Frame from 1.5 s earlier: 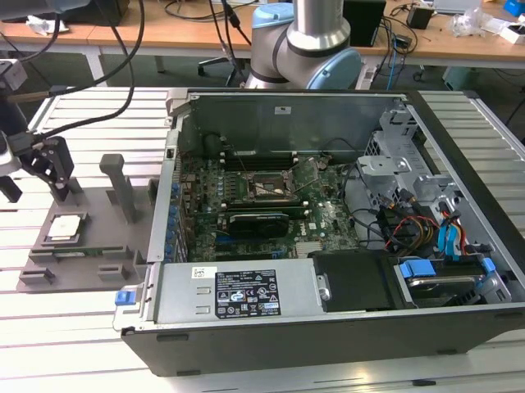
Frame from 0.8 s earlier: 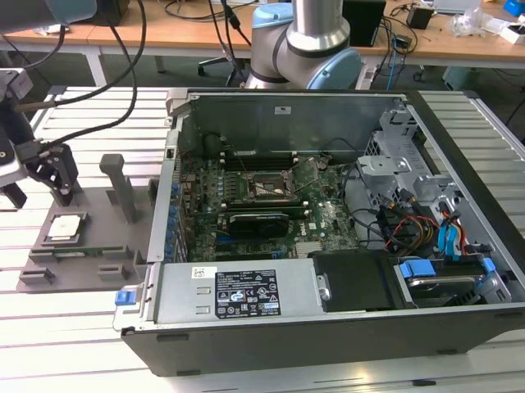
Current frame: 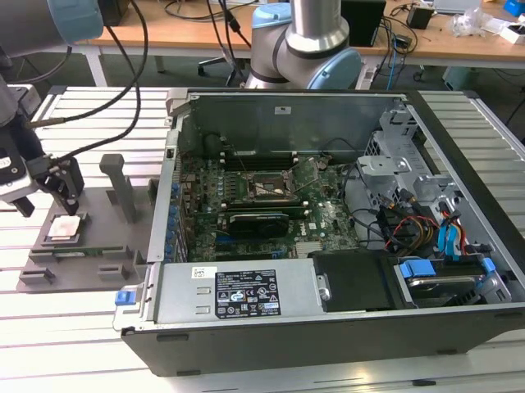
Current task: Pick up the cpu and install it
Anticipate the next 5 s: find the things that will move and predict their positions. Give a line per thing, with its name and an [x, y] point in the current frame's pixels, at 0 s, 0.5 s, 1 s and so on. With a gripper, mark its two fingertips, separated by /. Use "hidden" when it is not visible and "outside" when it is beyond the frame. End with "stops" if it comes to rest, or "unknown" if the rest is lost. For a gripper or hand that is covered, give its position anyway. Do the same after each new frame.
gripper: [72, 216]/[30, 217] [75, 219]/[33, 221] [75, 220]/[33, 222] [76, 221]/[34, 222] [76, 222]/[35, 223] [77, 222]/[35, 224] [77, 223]/[36, 225] stops

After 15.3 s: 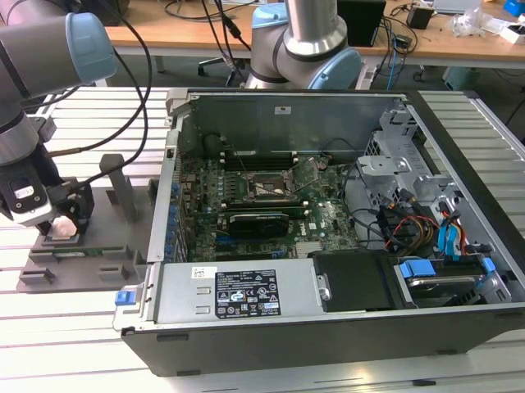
square silver CPU: [65, 226] [64, 226] [63, 225] [62, 224] [60, 223] [58, 221] [56, 218] [53, 215] [50, 211] [47, 209] [44, 205]
gripper: [84, 233]/[45, 235] [79, 234]/[51, 235] [79, 234]/[51, 235] [79, 233]/[50, 235] [78, 231]/[49, 233] [75, 228]/[46, 229] [74, 225]/[44, 226] [71, 221]/[41, 222] [69, 217]/[38, 219] [67, 214]/[35, 215] [64, 210]/[33, 211]

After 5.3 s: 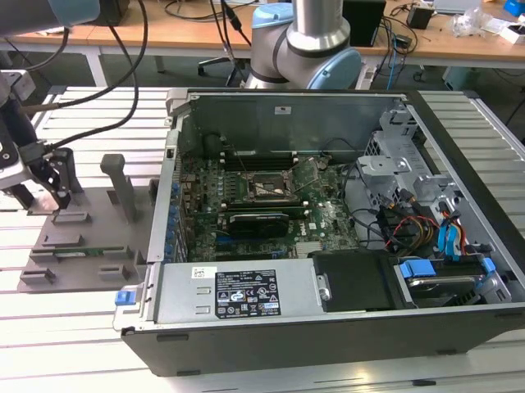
square silver CPU: [43, 202] [40, 199] [37, 195] [35, 192] [32, 187] [30, 184] [28, 181] [25, 178] [23, 174] [21, 170] [19, 167]
gripper: [63, 208]/[31, 209] [61, 205]/[29, 206] [59, 202]/[26, 203] [56, 197]/[23, 198] [54, 194]/[20, 195] [52, 190]/[18, 191] [50, 187]/[15, 188] [48, 184]/[13, 185] [46, 181]/[10, 181] [44, 177]/[8, 178] [41, 173]/[5, 174]

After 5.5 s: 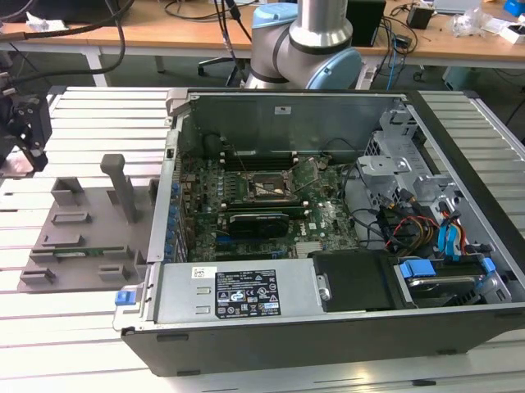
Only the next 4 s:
square silver CPU: [17, 165] [14, 159] [8, 152] [7, 151] [7, 151] [7, 151] [7, 151] [14, 150] [17, 150]
gripper: [40, 171]/[3, 172] [36, 165]/outside [32, 158]/outside [31, 157]/outside [31, 157]/outside [31, 157]/outside [31, 157]/outside [34, 157]/outside [48, 157]/[10, 158]

